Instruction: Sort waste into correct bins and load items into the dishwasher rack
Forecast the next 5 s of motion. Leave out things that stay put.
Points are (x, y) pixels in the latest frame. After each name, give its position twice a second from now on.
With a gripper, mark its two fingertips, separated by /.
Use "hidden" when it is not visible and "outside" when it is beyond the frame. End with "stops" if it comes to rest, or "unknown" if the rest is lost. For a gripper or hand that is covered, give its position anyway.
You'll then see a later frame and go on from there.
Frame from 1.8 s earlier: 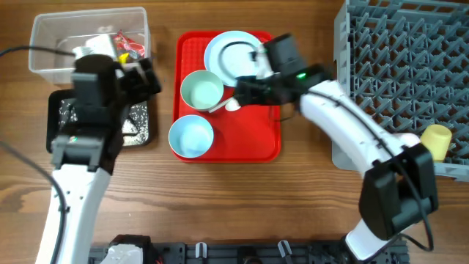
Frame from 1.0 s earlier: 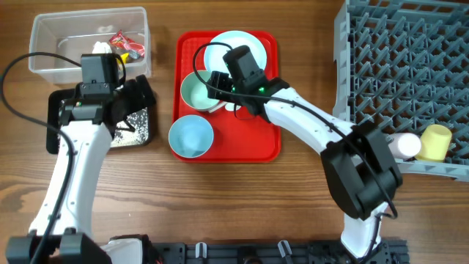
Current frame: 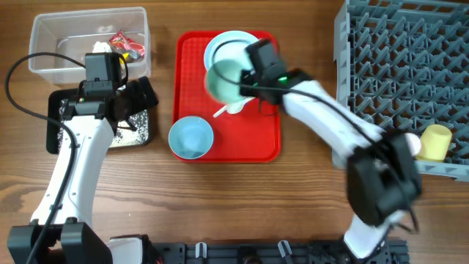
green bowl: (226, 81) (344, 56) (410, 41) (394, 37) (385, 40) (377, 45) (373, 49) (369, 52) (366, 55) stops
robot's right gripper: (247, 84)/(247, 84) (393, 53)/(395, 53) (442, 17)/(443, 17) (408, 26)/(409, 26) (405, 29)/(406, 29) (381, 31)/(393, 24) (360, 21)/(378, 12) (356, 32)/(373, 22) (359, 16)/(380, 11) (289, 51)/(309, 36) (217, 80)/(238, 75)

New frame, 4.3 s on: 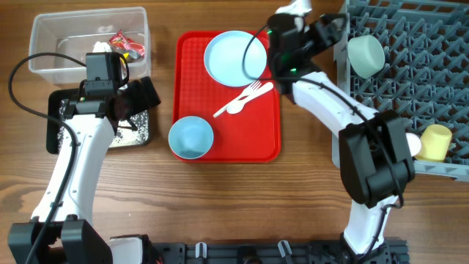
light blue bowl: (191, 136) (191, 136) (191, 136) (192, 134) (198, 127) (300, 62) (421, 66) (398, 95) (398, 92) (399, 89) (397, 88)
robot's left gripper: (118, 106)/(152, 92) (118, 107)/(152, 93) (98, 112)/(131, 93) (94, 117)/(125, 97) (95, 119)/(126, 99) (95, 119)/(126, 99) (94, 118)/(125, 97) stops
robot's right gripper: (322, 32)/(340, 19) (240, 65)/(264, 55) (199, 113)/(216, 111) (210, 132)/(217, 132) (221, 124)/(221, 124) (348, 58)/(348, 58) (428, 69)/(428, 69) (406, 95)/(406, 95) (418, 83)/(418, 83) (409, 85)/(409, 85) (393, 83)/(394, 83)

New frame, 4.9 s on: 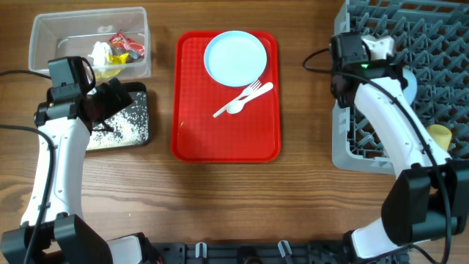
light blue bowl: (399, 87) (387, 94) (375, 101) (363, 109) stops
white plastic spoon: (248, 99) (248, 99) (248, 99) (248, 99) (248, 99) (248, 99) (249, 100) (252, 108) stops
robot's left gripper: (94, 115)/(125, 95) (94, 115)/(125, 95) (94, 115)/(125, 95) (94, 115)/(125, 95) (96, 116)/(127, 96) (97, 120)/(128, 100) stops
robot's right gripper: (402, 84)/(403, 84) (360, 88)/(367, 86) (326, 103)/(344, 97) (267, 56)/(290, 50) (244, 66)/(259, 65) (252, 73)/(262, 74) (260, 72)/(263, 73) (263, 67)/(263, 67) (340, 11)/(340, 11) (452, 18)/(452, 18) outside

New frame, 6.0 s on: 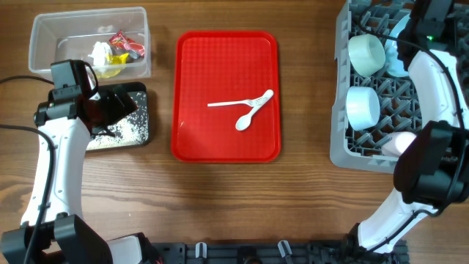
white plastic spoon: (254, 111) (254, 111) (254, 111) (254, 111) (254, 111) (256, 112) (260, 114) (267, 104) (356, 81) (397, 89) (421, 107)
white plastic fork: (238, 103) (238, 103) (238, 103) (238, 103) (238, 103) (233, 102) (216, 106) (210, 111) stops
robot's right gripper: (445, 32)/(446, 32) (424, 35)/(463, 34) (378, 2)/(414, 2) (258, 83)/(286, 79) (250, 108)/(269, 108) (250, 111)/(266, 111) (259, 116)/(260, 116) (265, 115)/(266, 115) (357, 66)/(358, 66) (409, 82)/(410, 83) (408, 83)/(409, 84)

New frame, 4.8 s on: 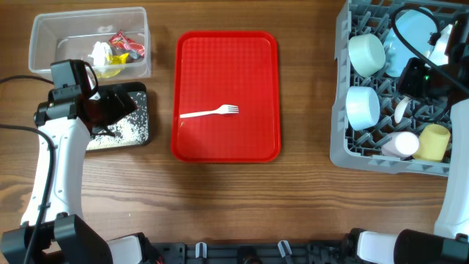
white plastic spoon: (412, 98) (435, 119) (456, 143) (462, 161) hidden hidden hidden hidden hidden hidden hidden
robot's right gripper: (407, 85)/(408, 85) (430, 89)/(431, 90) (462, 153)/(462, 154) outside outside outside (441, 41)/(450, 71) (228, 52)/(263, 51) (218, 97)/(249, 94) (224, 113)/(249, 97) (225, 116)/(245, 99)

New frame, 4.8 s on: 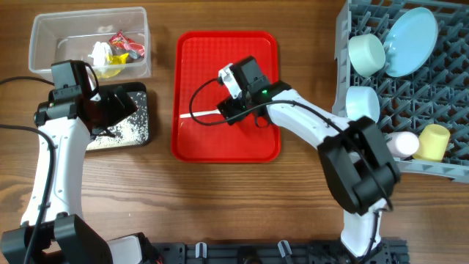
white plastic fork: (210, 111) (210, 109) (208, 109) (207, 109) (207, 109) (206, 108) (209, 112) (215, 121) (221, 129) (222, 129) (223, 122)
robot's right gripper: (223, 112)/(245, 95) (225, 113)/(242, 99) (227, 108)/(237, 100) (210, 95)/(234, 91) (198, 109)/(224, 114) (211, 95)/(229, 101) (228, 90)/(231, 91) (228, 96)/(229, 96) (225, 95)/(242, 98) (223, 108)/(233, 110) (222, 109)/(234, 112)

